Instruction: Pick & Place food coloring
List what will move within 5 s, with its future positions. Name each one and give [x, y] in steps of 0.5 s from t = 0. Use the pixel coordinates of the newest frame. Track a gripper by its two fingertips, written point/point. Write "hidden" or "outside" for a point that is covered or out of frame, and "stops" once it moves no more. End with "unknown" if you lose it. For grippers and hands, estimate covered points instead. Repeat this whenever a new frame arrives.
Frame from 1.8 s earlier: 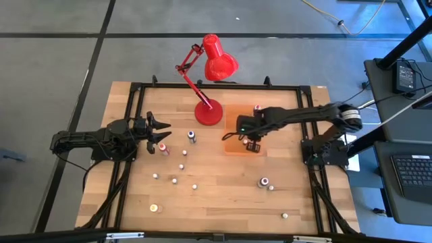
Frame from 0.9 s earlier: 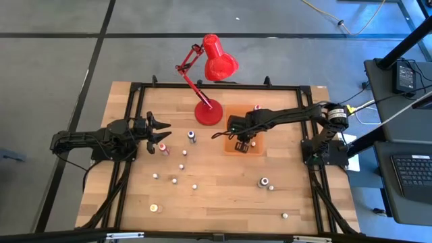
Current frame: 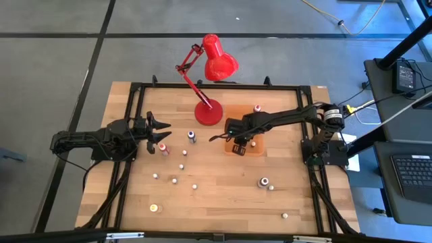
large dark food coloring bottle: [263, 183] [263, 183] [263, 183] [263, 183] [263, 183] [263, 183] [263, 183] [263, 183] hidden hidden [254, 144]
robot's right gripper: [238, 141]/[239, 138] [238, 139]/[239, 134] [256, 155]/[257, 151] [262, 149]/[263, 144] [262, 155]/[263, 150] [263, 176]/[259, 164] [264, 181]/[263, 170] [264, 188]/[264, 176] [264, 186]/[264, 178] [264, 175]/[264, 169] [250, 130]/[251, 124]

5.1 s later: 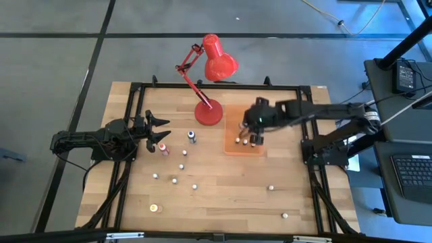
robot's right gripper: [246, 125]/[247, 120] [249, 114]/[250, 109] [250, 115]/[251, 110] [250, 113]/[252, 107] [250, 113]/[252, 108] [250, 114]/[252, 110] [250, 116]/[253, 109] [248, 111]/[251, 103] [264, 159]/[263, 150] [274, 191]/[271, 181] [273, 193]/[270, 183]

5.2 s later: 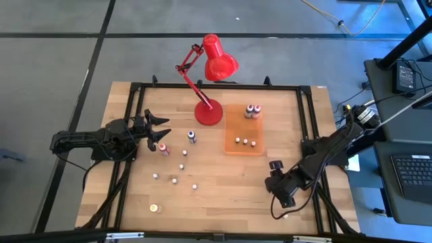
robot's right gripper: [273, 193]/[270, 183] [273, 192]/[270, 183] [272, 189]/[271, 186] [263, 176]/[262, 173] [244, 140]/[244, 137] [245, 134]/[245, 131] [252, 139]/[252, 136] [252, 140]/[252, 137] [253, 140]/[254, 133] [263, 163]/[263, 156] [296, 208]/[291, 200]

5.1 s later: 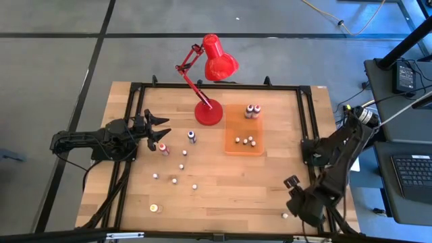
robot's right gripper: [296, 209]/[291, 201] [291, 217]/[286, 210] [288, 218]/[283, 212] [290, 220]/[284, 214] [287, 218]/[282, 211] [288, 219]/[283, 212] [287, 218]/[284, 213] [282, 213]/[281, 211] [253, 169]/[253, 166] [245, 135]/[245, 132] [242, 136]/[242, 134]

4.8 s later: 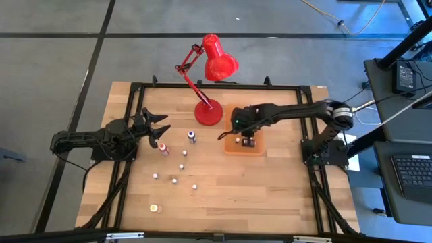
robot's right gripper: [243, 133]/[243, 130] [243, 137]/[243, 134] [243, 137]/[243, 135] [244, 139]/[244, 134] [242, 132]/[244, 124] [254, 155]/[253, 146] stops

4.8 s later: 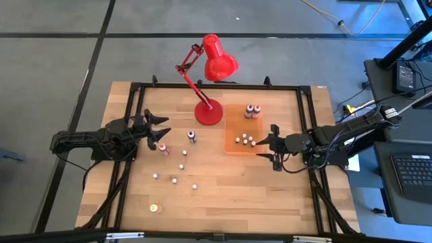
large blue food coloring bottle: [192, 137] [192, 137] [192, 137] hidden hidden hidden hidden hidden [232, 154] [236, 166] [237, 170]
robot's left gripper: [169, 119]/[171, 129] [169, 120]/[170, 129] [185, 122]/[188, 131] [191, 125]/[196, 135] [189, 130]/[194, 139] [190, 131]/[194, 138] [192, 133]/[194, 137] [214, 125]/[215, 130] [229, 149]/[229, 154] [235, 161]/[235, 167] [236, 167]/[235, 173]

